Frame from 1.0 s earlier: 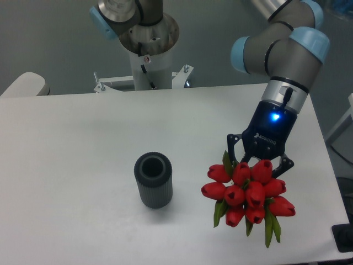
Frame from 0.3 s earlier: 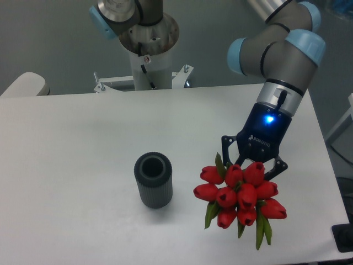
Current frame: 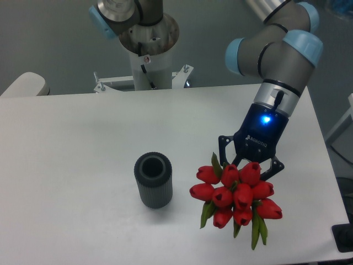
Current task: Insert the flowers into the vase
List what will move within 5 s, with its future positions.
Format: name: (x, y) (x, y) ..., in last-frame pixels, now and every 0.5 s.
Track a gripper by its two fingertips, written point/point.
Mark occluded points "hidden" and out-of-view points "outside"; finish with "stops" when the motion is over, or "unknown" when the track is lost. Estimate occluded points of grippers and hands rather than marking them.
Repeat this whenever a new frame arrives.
red tulip bouquet: (237, 197) (210, 200) (195, 183) (177, 151) (164, 131) (158, 125) (152, 118) (147, 113) (144, 118) (144, 124) (148, 134)
gripper: (236, 197)/(223, 190) (213, 202)/(200, 194) (201, 193)/(189, 184) (181, 171)/(169, 161) (168, 157)/(156, 145) (147, 142)/(137, 130) (147, 142)/(138, 131) (147, 144)/(138, 133) (144, 146)/(135, 136) (142, 149)/(134, 139) (150, 159)/(141, 149)

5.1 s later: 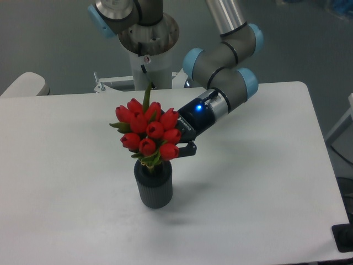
red tulip bouquet: (149, 136) (151, 147) (150, 156) (145, 161) (143, 162) stops
gripper: (150, 159)/(142, 150) (151, 167)/(143, 158) (157, 171)/(146, 158) (164, 174)/(144, 153) (173, 174)/(150, 149) (202, 165)/(175, 144) (240, 159)/(207, 142) (295, 150)/(252, 139) (320, 158)/(275, 148) (334, 170)/(292, 155) (336, 172)/(299, 152)

